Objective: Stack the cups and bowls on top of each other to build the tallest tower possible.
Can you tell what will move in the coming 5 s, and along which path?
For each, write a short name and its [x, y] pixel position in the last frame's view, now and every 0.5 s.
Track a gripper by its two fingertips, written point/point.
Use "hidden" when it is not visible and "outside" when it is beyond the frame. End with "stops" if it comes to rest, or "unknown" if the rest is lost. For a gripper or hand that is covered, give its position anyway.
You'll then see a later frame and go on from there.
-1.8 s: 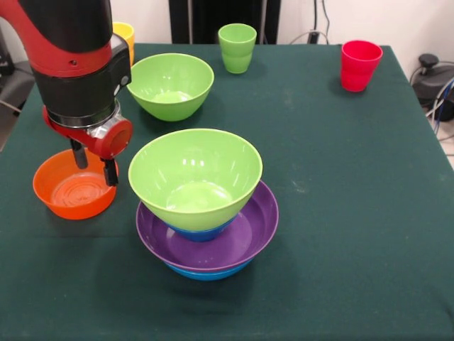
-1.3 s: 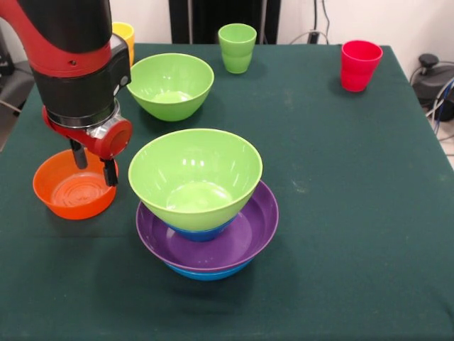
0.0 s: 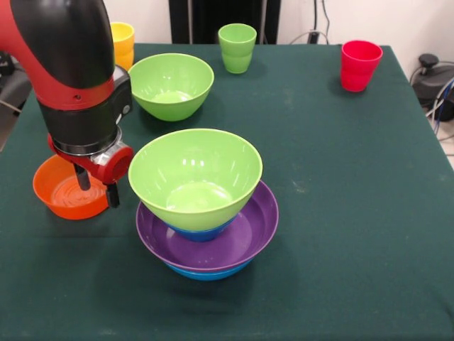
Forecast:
orange bowl: [75, 184] [75, 184] [75, 184] [75, 184] [75, 184] [70, 189] [65, 190] [33, 185] [8, 134] [3, 66] [4, 4]
gripper: [111, 204]/[91, 191] [108, 208]/[88, 195] [103, 216]/[83, 202] [103, 220]/[83, 206] [103, 220]/[83, 206] [89, 212]/[89, 212] [83, 210]/[83, 210] [49, 195]/[49, 195] [1, 146]/[1, 146] outside outside

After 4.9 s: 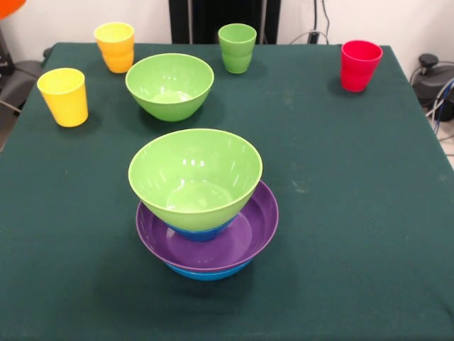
orange bowl: [4, 4] hidden hidden hidden hidden hidden hidden hidden hidden hidden [91, 25]
gripper: outside outside outside outside outside outside outside outside outside outside [165, 27]/[165, 27]

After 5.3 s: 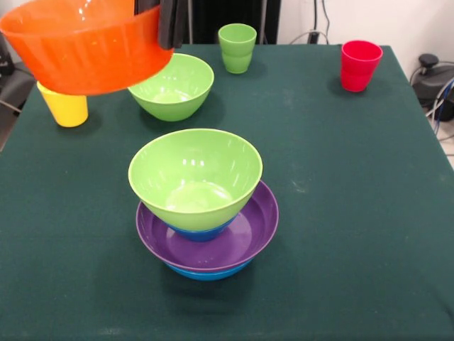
orange bowl: [88, 42] [102, 59] [113, 75] [119, 84] [130, 86] [134, 88] [143, 91] [165, 98] [182, 106] [186, 112] [184, 121]
gripper: [161, 45]/[161, 45] [168, 69]/[168, 69] [177, 87]/[177, 87] [180, 95]/[180, 95] [187, 94]/[187, 94] [192, 98]/[192, 98] [196, 101]/[196, 101] [218, 105]/[218, 105] [239, 116]/[239, 116] [239, 121]/[239, 121] [239, 130]/[239, 130]

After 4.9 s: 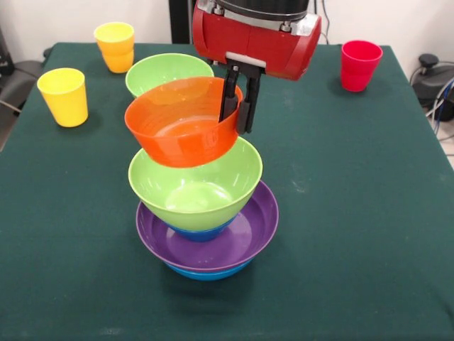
orange bowl: [184, 121] [182, 126] [178, 131] [172, 136] [167, 144] [172, 155] [185, 159] [203, 178] [199, 178] stops
gripper: [239, 131]/[239, 131] [237, 136]/[237, 136] [231, 142]/[231, 142] [219, 148]/[219, 148] [214, 158]/[214, 158] [218, 169]/[218, 169] [234, 171]/[234, 171] [254, 175]/[223, 164] [249, 173]/[217, 162] [253, 124]/[217, 112] outside

